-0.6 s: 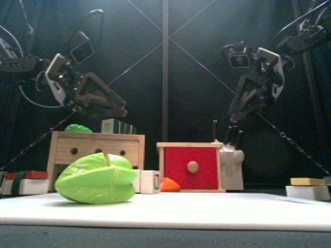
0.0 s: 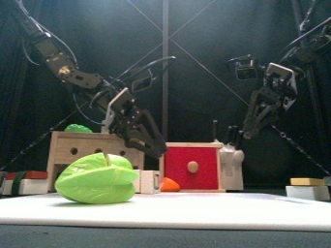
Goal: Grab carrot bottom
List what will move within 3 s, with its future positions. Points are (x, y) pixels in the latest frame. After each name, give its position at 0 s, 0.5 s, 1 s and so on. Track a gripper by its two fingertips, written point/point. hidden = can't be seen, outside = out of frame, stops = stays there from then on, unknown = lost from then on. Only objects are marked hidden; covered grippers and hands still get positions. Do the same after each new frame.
small white box: (145, 182) (146, 182) (145, 182) (142, 182) (136, 182) (131, 182) (128, 182)
left gripper: (165, 152)/(158, 157) (172, 175)/(164, 176) (172, 175)/(162, 175) (172, 175)/(161, 174) (170, 176)/(162, 174) (168, 177)/(162, 174) (167, 178)/(162, 173)
right gripper: (245, 137)/(249, 138) (247, 147)/(251, 148) (249, 150)/(253, 151) (250, 153)/(254, 154) (250, 154)/(254, 155) stops

